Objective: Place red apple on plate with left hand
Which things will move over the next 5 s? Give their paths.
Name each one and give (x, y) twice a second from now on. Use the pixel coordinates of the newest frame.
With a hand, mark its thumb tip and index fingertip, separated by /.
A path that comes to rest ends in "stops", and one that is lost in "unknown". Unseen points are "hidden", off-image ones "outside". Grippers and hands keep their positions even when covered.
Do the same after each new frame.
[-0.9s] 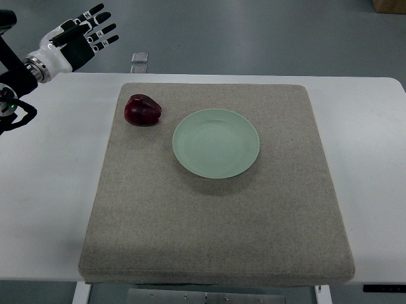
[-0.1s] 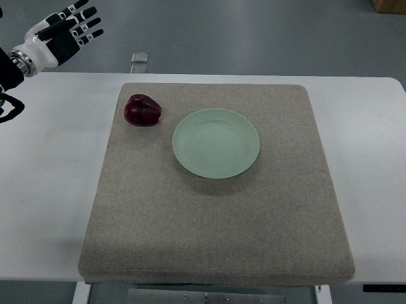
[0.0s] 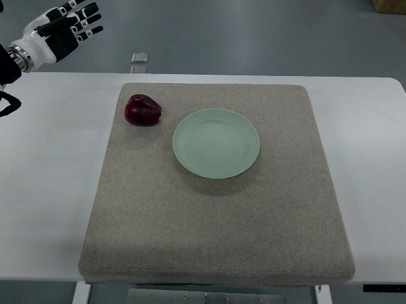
dark red apple: (143, 110) (143, 110) (143, 110) (143, 110) (143, 110) (148, 103) (157, 99) (178, 115) (198, 130) (209, 141) (211, 144)
black and white robot hand: (97, 8)/(87, 0) (122, 57)/(121, 15) (121, 100)/(139, 55) (131, 126)/(152, 86) (135, 130)/(155, 90) (142, 122)/(160, 88) (153, 118)/(170, 88) (172, 134)/(192, 104) (191, 149)/(214, 120) (196, 132)/(215, 91) (174, 78)/(176, 31)

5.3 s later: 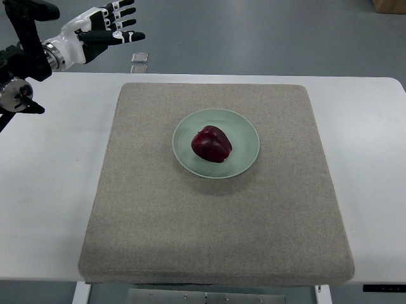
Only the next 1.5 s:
black and white robot hand: (144, 36)/(133, 1) (109, 9)/(99, 0) (109, 10)/(103, 1) (114, 15)/(108, 6)

